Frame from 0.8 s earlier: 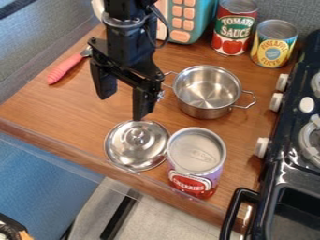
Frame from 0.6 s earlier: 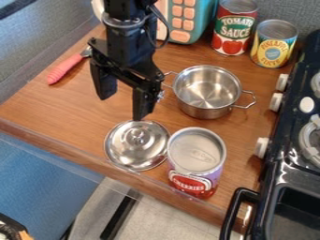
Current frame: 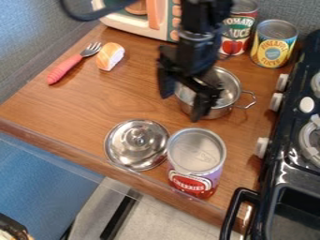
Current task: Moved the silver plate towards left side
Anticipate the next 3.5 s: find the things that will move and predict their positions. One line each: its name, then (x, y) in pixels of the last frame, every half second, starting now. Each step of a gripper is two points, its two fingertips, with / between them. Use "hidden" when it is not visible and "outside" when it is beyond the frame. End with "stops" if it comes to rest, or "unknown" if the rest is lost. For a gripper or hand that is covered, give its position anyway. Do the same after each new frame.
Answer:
small silver pot: (207, 92) (207, 92) (203, 95) (193, 93) (149, 66) (84, 75) (60, 92) (58, 97)
black robot gripper: (166, 96)/(196, 120) (192, 102)/(216, 125) (209, 111)/(223, 127) (207, 108)/(214, 116) (167, 74)/(174, 83) (103, 79)/(111, 86) (79, 96)/(87, 103) (77, 101)/(85, 109)

